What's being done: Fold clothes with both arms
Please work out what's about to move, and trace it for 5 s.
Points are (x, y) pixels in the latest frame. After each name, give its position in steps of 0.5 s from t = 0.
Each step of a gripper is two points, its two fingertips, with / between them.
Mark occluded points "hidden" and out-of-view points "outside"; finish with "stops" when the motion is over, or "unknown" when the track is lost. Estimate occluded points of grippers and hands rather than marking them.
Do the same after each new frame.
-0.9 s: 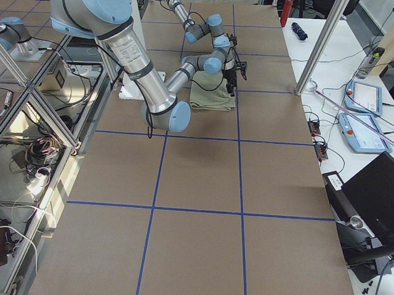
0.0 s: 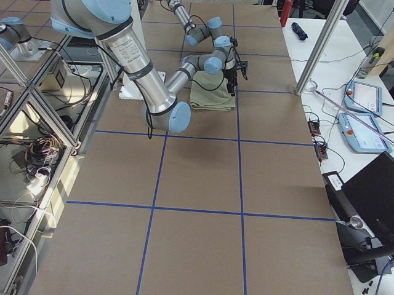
robot's left gripper: (229, 72)/(229, 72) (233, 69)/(233, 69) (234, 68)/(234, 68) (241, 48)/(238, 53) (244, 13)/(238, 21) outside outside outside stops
robot's right gripper: (236, 86)/(233, 96) (236, 87)/(234, 97) (237, 87)/(235, 97) (246, 98)/(248, 108) (249, 134)/(258, 147) (214, 178)/(218, 198) (203, 183)/(204, 204) (205, 179)/(205, 200) (205, 179)/(205, 200) (204, 179)/(205, 200) (202, 178)/(202, 199)

